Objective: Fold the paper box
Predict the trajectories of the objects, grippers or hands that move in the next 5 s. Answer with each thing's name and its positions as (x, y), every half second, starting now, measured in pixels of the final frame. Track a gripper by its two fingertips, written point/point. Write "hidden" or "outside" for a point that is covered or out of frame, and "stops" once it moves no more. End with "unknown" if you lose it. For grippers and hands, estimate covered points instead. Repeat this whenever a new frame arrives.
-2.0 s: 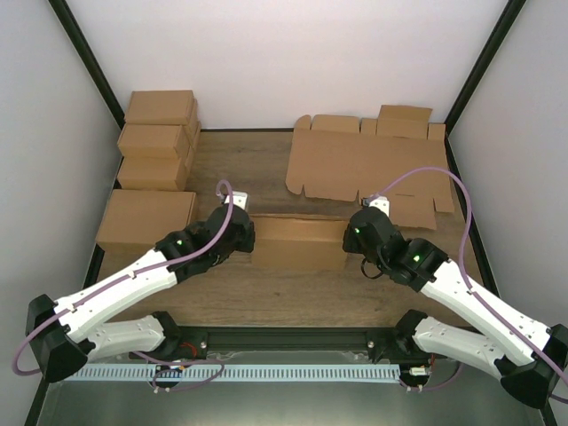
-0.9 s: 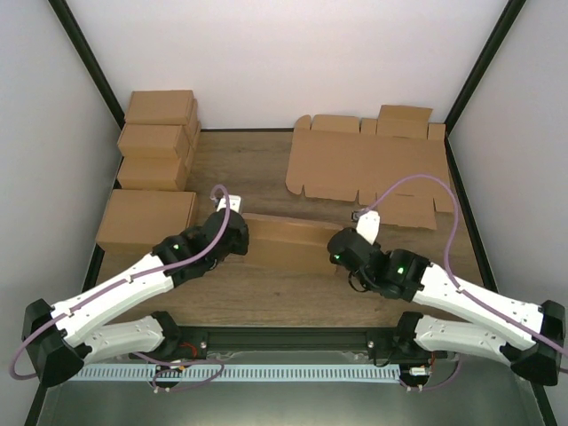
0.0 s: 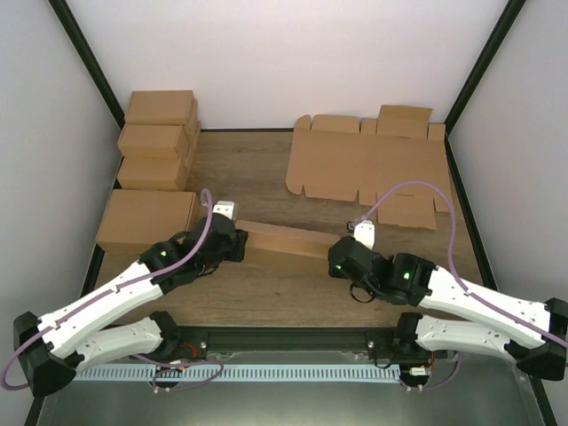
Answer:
robot's left gripper: (235, 233)/(247, 235) (232, 235)/(250, 237) (235, 231)/(250, 234) (233, 225)/(243, 226) (238, 222)/(238, 222) (239, 229)/(240, 229) (235, 230)/(249, 232) (237, 209)/(247, 210) (259, 209)/(259, 209) (258, 225)/(258, 225) (255, 217)/(255, 217)
robot's right gripper: (330, 251)/(342, 253) (332, 257)/(345, 258) (335, 249)/(348, 250) (340, 239)/(350, 240) (342, 239)/(343, 239) (341, 242)/(341, 242) (333, 245)/(345, 245) (331, 227)/(340, 227) (314, 216)/(314, 216) (319, 234)/(319, 234) (321, 230)/(321, 230)

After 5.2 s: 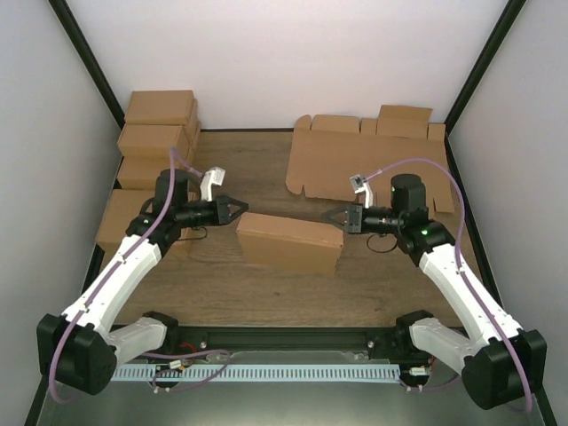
brown cardboard box: (290, 243) (290, 243) (290, 243) (291, 243) (291, 244) (291, 244) (290, 243) (290, 243) (282, 244) (267, 247) (267, 248)
robot's left gripper: (247, 207)/(248, 207) (248, 219)/(248, 219) (248, 219)/(248, 219) (255, 215)/(256, 215) (261, 222)/(262, 222) (232, 212)/(256, 210) (228, 233)/(252, 222) (237, 227)/(252, 224) (241, 217)/(251, 217) (211, 242)/(233, 234) (216, 264)/(237, 247)
robot's right gripper: (324, 216)/(324, 216) (324, 232)/(324, 232) (324, 231)/(324, 231) (320, 217)/(320, 217) (314, 228)/(314, 228) (323, 218)/(335, 218) (329, 232)/(351, 233) (329, 240)/(345, 243) (329, 226)/(342, 229) (323, 258)/(343, 254) (318, 253)/(341, 257)

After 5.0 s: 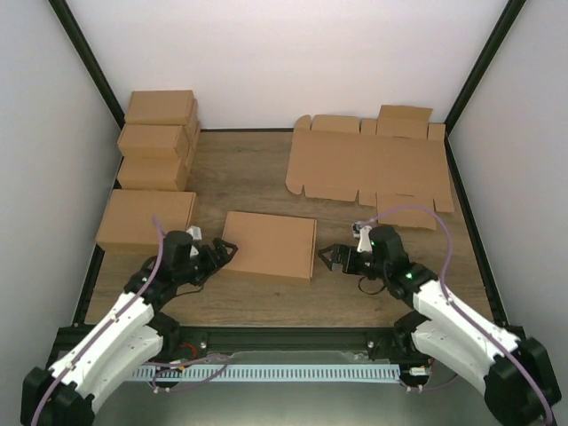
brown cardboard box: (267, 248) (270, 247) (270, 247) (271, 247) (272, 248) (276, 243) (274, 244) (274, 244) (274, 247) (276, 245) (279, 244)
robot's left gripper: (217, 264)/(237, 247) (208, 259)/(232, 245) (212, 255)/(230, 246) (214, 252)/(235, 241) (241, 273)/(256, 257) (259, 280)/(275, 262) (263, 281)/(278, 263) (262, 279)/(276, 261) (266, 282)/(279, 265) (261, 279)/(274, 261) (265, 277)/(278, 259)
robot's right gripper: (319, 253)/(342, 257) (309, 254)/(327, 263) (309, 260)/(321, 269) (310, 263)/(315, 267) (314, 263)/(316, 266) (318, 265)/(319, 267) (318, 265)/(320, 267) (317, 265)/(319, 266) (319, 264)/(320, 266) stops

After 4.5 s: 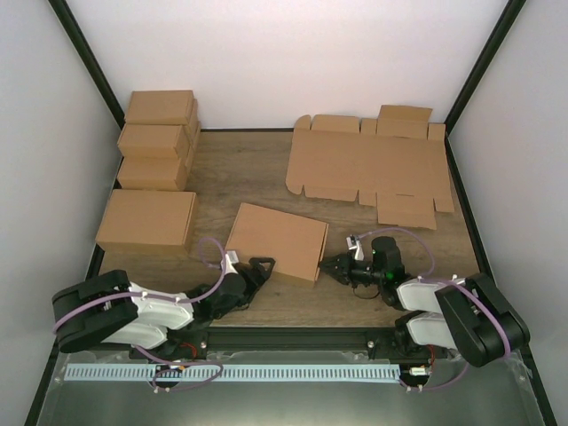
brown cardboard box: (276, 245) (279, 244) (283, 243) (289, 239) (293, 237) (292, 236) (287, 232) (289, 230) (290, 228) (291, 226) (249, 213)
robot's left gripper: (261, 279)/(274, 261) (265, 277)/(278, 259) (269, 276)/(282, 259) (278, 262)/(286, 253) (267, 251)/(274, 239) (260, 260)/(270, 243) (264, 265)/(277, 246) (268, 264)/(281, 246) (273, 259)/(285, 244) (276, 253)/(285, 242) (238, 222)/(243, 210)
robot's right gripper: (320, 264)/(321, 266) (323, 263)/(324, 265) (327, 264)/(328, 265) (328, 265)/(330, 269) (325, 247)/(336, 256) (322, 250)/(333, 264) (328, 246)/(329, 248) (331, 247)/(332, 250) (331, 248)/(332, 249) (331, 247)/(334, 252) (334, 227)/(340, 235)

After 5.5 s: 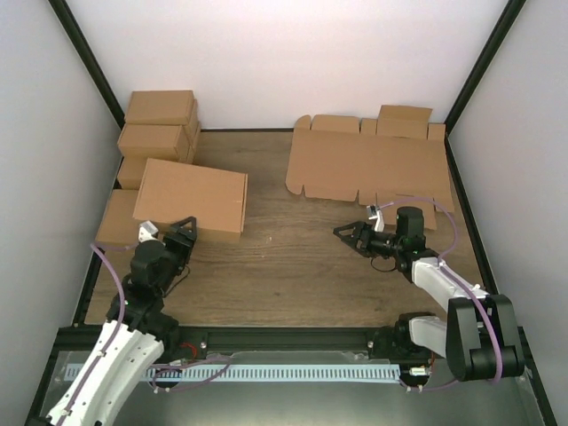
brown cardboard box: (191, 201) (163, 201) (144, 206) (138, 209) (138, 210) stops
robot's left gripper: (188, 233)/(193, 218) (162, 232)/(167, 215) (143, 236)/(147, 218) (136, 236)/(138, 218) (137, 234)/(137, 216) (120, 252)/(125, 221) (119, 250)/(127, 219) (160, 213)/(182, 194) (187, 197)/(217, 196) (178, 208)/(210, 206) (175, 202)/(208, 200)
robot's right gripper: (335, 231)/(342, 238) (334, 232)/(342, 239) (333, 229)/(340, 235) (331, 232)/(337, 239) (330, 232)/(336, 238) (330, 232)/(336, 238) (330, 232)/(337, 238) (333, 221)/(347, 226) (365, 205)/(389, 210) (373, 212)/(401, 217) (372, 202)/(400, 209)

